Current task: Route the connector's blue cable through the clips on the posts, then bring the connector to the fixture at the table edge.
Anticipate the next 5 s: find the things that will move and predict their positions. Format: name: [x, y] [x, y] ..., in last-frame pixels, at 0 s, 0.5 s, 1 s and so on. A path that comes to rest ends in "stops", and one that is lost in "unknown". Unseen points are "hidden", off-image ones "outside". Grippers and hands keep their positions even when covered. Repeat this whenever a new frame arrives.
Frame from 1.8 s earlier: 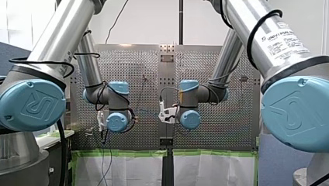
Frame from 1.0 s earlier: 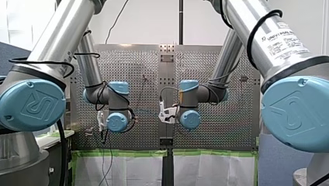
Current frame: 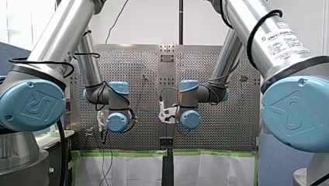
robot's left gripper: [129, 113] [129, 113] [129, 113] [129, 113] [129, 113] [129, 113] [129, 113] [128, 117] [128, 118] [130, 122] [130, 119]
robot's right gripper: [176, 110] [176, 110] [176, 110] [176, 110] [176, 110] [176, 110] [176, 110] [177, 114] [177, 117] stops

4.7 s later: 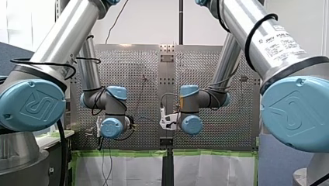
blue cable with connector: [116, 133] [117, 126] [117, 120] [117, 114] [119, 112] [120, 111] [121, 109] [122, 108] [123, 108] [125, 108] [126, 108]
robot's left gripper: [130, 122] [129, 115] [126, 106] [127, 88] [129, 81] [130, 79] [131, 79] stops
robot's right gripper: [177, 117] [178, 113] [177, 96] [176, 79] [178, 80] [178, 80] [179, 77] [182, 78] [184, 78] [185, 79] [186, 77]

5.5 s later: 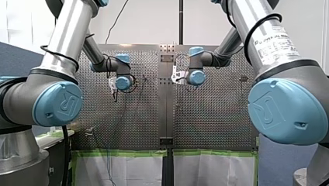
blue cable with connector: [125, 108] [126, 107] [126, 106] [126, 106] [125, 105] [125, 105] [126, 105] [129, 106] [132, 107] stops
robot's left gripper: [132, 79] [132, 78] [131, 78] [132, 77] [131, 77] [129, 80] [129, 82] [131, 80] [132, 80] [137, 74] [138, 80]

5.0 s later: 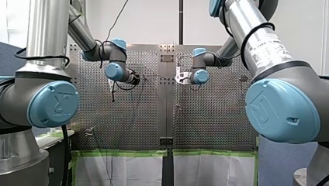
robot's left gripper: [138, 80] [138, 80] [137, 80] [145, 73] [154, 75] [165, 77] [165, 68] [158, 75] [155, 78] [151, 73] [155, 77]

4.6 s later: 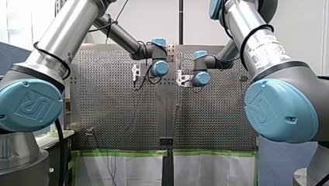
blue cable with connector: [136, 107] [136, 107] [136, 107] [136, 107] [136, 107] [136, 107] [136, 107] [137, 110] [136, 113] [136, 116] [135, 119]
robot's left gripper: [151, 73] [154, 77] [152, 77] [152, 76] [152, 77] [153, 77] [153, 77] [157, 84] [158, 93] [157, 102] [157, 102]
robot's right gripper: [188, 83] [188, 83] [188, 83] [188, 83] [188, 83] [188, 83] [188, 83] [189, 90] [189, 91] [186, 88] [184, 89]

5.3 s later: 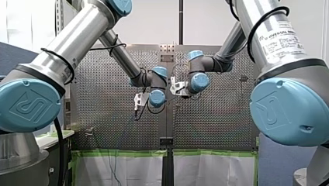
blue cable with connector: [135, 120] [134, 121] [134, 121] [134, 119] [134, 118] [134, 116] [134, 115] [134, 116] [136, 115] [137, 113] [138, 112]
robot's left gripper: [157, 103] [158, 109] [160, 112] [162, 111] [163, 109] [164, 107] [165, 109] [165, 110] [164, 112] [163, 109] [162, 107]
robot's right gripper: [184, 94] [193, 103] [199, 109] [202, 107] [205, 106] [206, 103] [208, 103] [208, 104] [208, 106] stops

